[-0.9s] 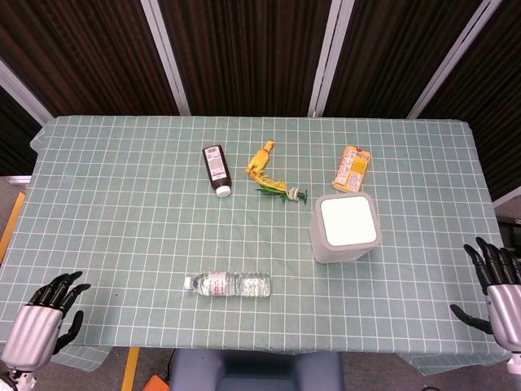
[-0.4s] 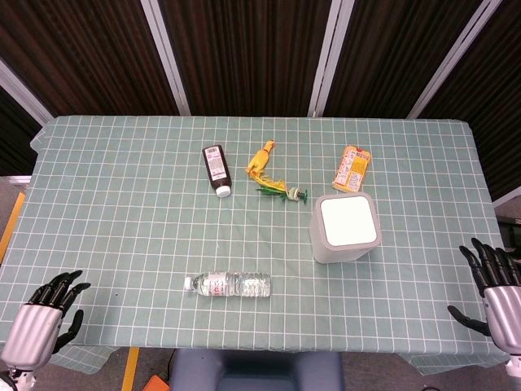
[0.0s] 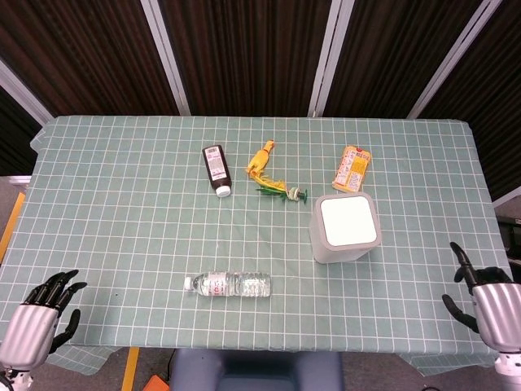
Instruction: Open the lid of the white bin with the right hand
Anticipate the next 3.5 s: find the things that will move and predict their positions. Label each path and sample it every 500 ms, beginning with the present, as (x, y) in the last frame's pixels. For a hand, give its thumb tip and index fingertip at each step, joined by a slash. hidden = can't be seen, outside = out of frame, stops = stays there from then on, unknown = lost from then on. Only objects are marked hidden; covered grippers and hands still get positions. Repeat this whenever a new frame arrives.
right robot hand: (444, 296)/(452, 243) (413, 281)/(397, 241) (380, 270)/(364, 236) (369, 266)/(354, 231) (375, 264)/(359, 228) (395, 260)/(384, 218) (436, 283)/(444, 230) (460, 296)/(479, 237)

